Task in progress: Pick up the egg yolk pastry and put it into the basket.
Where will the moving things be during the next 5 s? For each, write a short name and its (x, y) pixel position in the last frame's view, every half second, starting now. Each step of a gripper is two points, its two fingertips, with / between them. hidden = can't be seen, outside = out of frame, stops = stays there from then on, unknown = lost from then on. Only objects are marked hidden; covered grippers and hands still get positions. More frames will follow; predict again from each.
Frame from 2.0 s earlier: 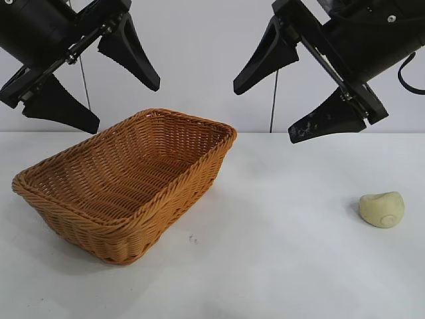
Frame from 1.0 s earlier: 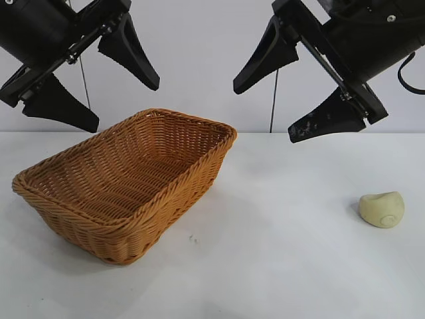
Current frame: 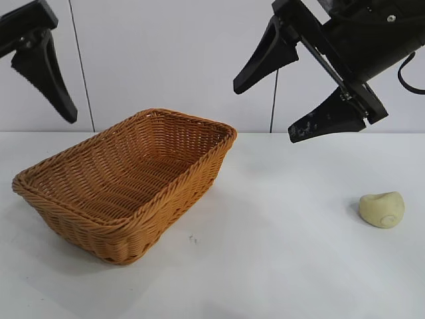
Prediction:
wicker basket: (125, 184) (125, 184) (125, 184) (125, 184) (125, 184) (142, 184) (173, 148) (168, 171) (184, 176) (195, 188) (195, 197)
robot's left gripper: outside/(59, 126) (9, 177)/(66, 138) (20, 207)/(71, 167) (39, 239)/(84, 201) (48, 255)/(84, 223) (64, 243)/(73, 235) (84, 187)/(93, 181) (70, 195)/(80, 191) (90, 179)/(99, 177) (100, 191)/(109, 189) (100, 203)/(110, 201)

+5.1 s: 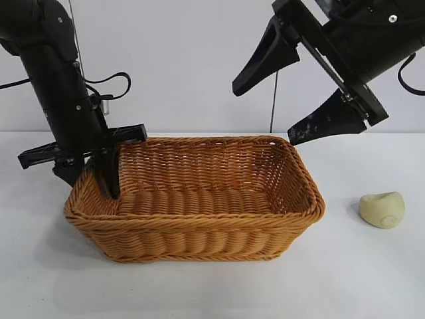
robot's left gripper: (97, 203)/(114, 200) (84, 195)/(127, 187) (59, 121)/(102, 120) (5, 112)/(50, 112) outside/(7, 116) outside outside stops
robot's right gripper: (246, 109)/(281, 140) (246, 109)/(281, 140) (246, 109)/(281, 140) (246, 109)/(281, 140) (246, 109)/(281, 140) (246, 109)/(281, 140) (246, 109)/(281, 140) (246, 109)/(281, 140) (246, 109)/(281, 140) (277, 110)/(316, 129) (374, 127)/(420, 134)

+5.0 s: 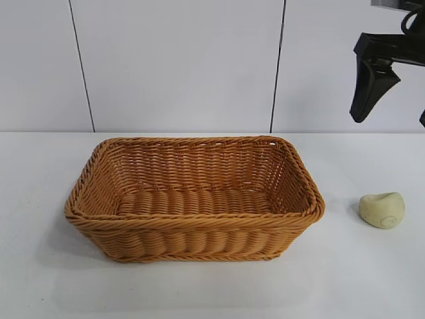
pale yellow egg yolk pastry: (382, 209) (382, 209) (382, 209) (383, 210) (387, 210) (398, 149) (346, 117) (241, 106) (191, 122) (192, 190) (190, 198)
robot's right gripper: (369, 125)/(415, 132) (385, 166)/outside (370, 199)/(410, 207) (371, 215)/(405, 222) (384, 221)/(395, 223) (393, 160)/(402, 162) (349, 124)/(358, 125) (227, 114)/(236, 115) (183, 123)/(193, 123) (184, 193)/(193, 192) (173, 185)/(206, 182)

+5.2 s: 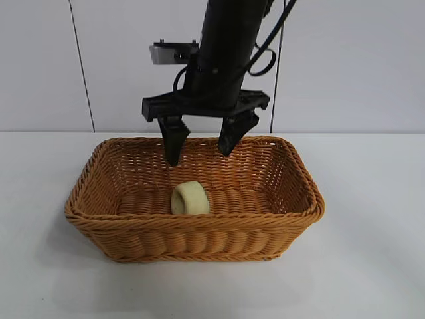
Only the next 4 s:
robot's right gripper: (181, 163)/(214, 158) (216, 122)/(249, 115) (324, 105)/(357, 103) (367, 103)/(402, 102) (391, 111)/outside outside outside stops

